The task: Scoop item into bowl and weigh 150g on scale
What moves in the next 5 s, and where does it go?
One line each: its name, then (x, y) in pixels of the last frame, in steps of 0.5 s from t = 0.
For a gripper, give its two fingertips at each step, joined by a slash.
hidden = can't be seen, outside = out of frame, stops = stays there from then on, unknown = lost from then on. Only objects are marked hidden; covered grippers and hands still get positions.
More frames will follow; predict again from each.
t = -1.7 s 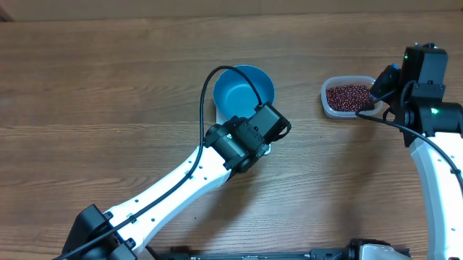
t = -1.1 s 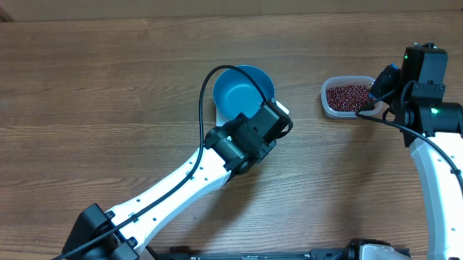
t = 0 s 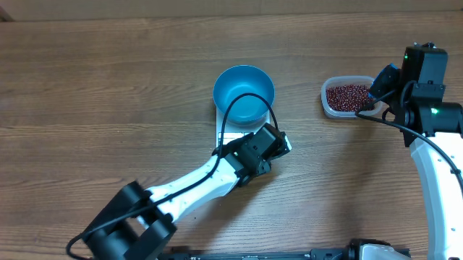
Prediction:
robot's left gripper: (255, 149)/(255, 149) (255, 144)/(255, 144) (252, 141)/(252, 141) (250, 141)/(250, 141) stops

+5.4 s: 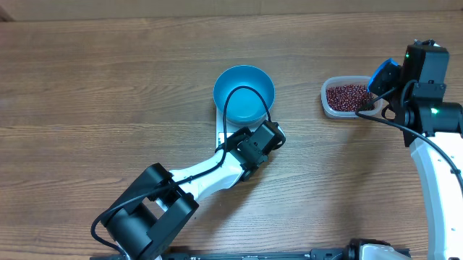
robot's left gripper: (247, 139)/(247, 139) (247, 140)/(247, 140) (248, 141)/(248, 141) (247, 141)/(247, 141) (245, 138)/(245, 138) (246, 140)/(246, 140) (218, 124)/(225, 129) (195, 112)/(232, 133) (196, 113)/(232, 134) (198, 114)/(233, 135) (200, 117)/(234, 137)

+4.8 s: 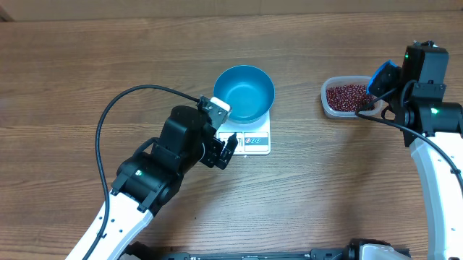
blue measuring scoop: (383, 79) (383, 79) (383, 79) (383, 79) (383, 81) (379, 84) (390, 70) (384, 73) (372, 82) (361, 91) hidden
robot's right gripper: (389, 79)/(389, 79) (389, 79)/(389, 79) (389, 79)/(389, 79) (389, 79)/(389, 79) (389, 81)/(389, 81) (384, 83)/(384, 83) (395, 70)/(395, 70) (375, 76)/(375, 76) (369, 84)/(369, 84) (360, 84)/(360, 84) (358, 80)/(358, 80)

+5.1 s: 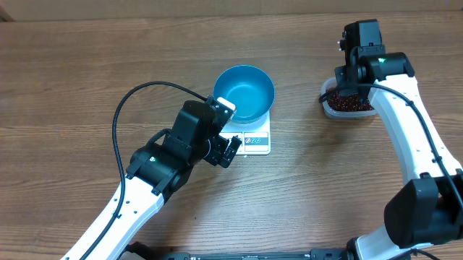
blue measuring scoop: hidden (365, 95) (366, 97) (364, 98) (355, 98) (351, 97) (354, 95) (357, 93) (357, 90) (353, 85) (314, 65)
robot's right gripper: (359, 80)/(359, 80) (360, 84)/(360, 84) (360, 86)/(360, 86) (352, 90)/(352, 90) (345, 94)/(345, 94) (343, 96)/(343, 96) (352, 95)/(352, 95) (367, 94)/(367, 94) (375, 89)/(375, 89) (371, 87)/(371, 87) (331, 63)/(331, 63)

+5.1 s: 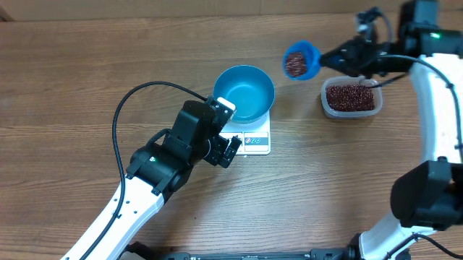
blue measuring scoop: (305, 61) (273, 77) (266, 78) (258, 78) (252, 77) (250, 74) (248, 71) (250, 65) (254, 56) hidden hidden
robot's right gripper: (317, 63)/(317, 63) (283, 78)/(283, 78) (269, 86)/(269, 86) (260, 81)/(260, 81) (260, 81)/(260, 81) (258, 79)/(258, 79) (260, 72)/(260, 72) (259, 72)/(259, 72) (281, 43)/(281, 43) (342, 38)/(342, 38) (358, 80)/(358, 80)

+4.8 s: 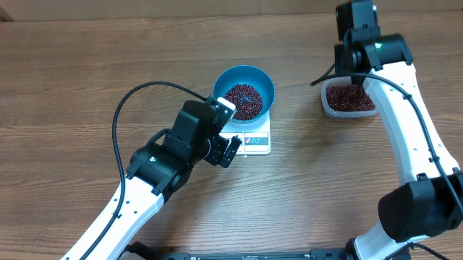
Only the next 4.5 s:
blue measuring scoop: hidden hidden hidden hidden hidden (341, 92) (345, 95) (351, 96) (355, 96) (366, 91)
robot's right gripper: (362, 63)/(362, 63) (355, 92)/(355, 92) (359, 94)/(359, 94) (357, 106)/(357, 106) (338, 110)/(338, 110) (333, 106)/(333, 106) (340, 104)/(340, 104) (352, 104)/(352, 104) (357, 103)/(357, 103) (373, 98)/(373, 98)

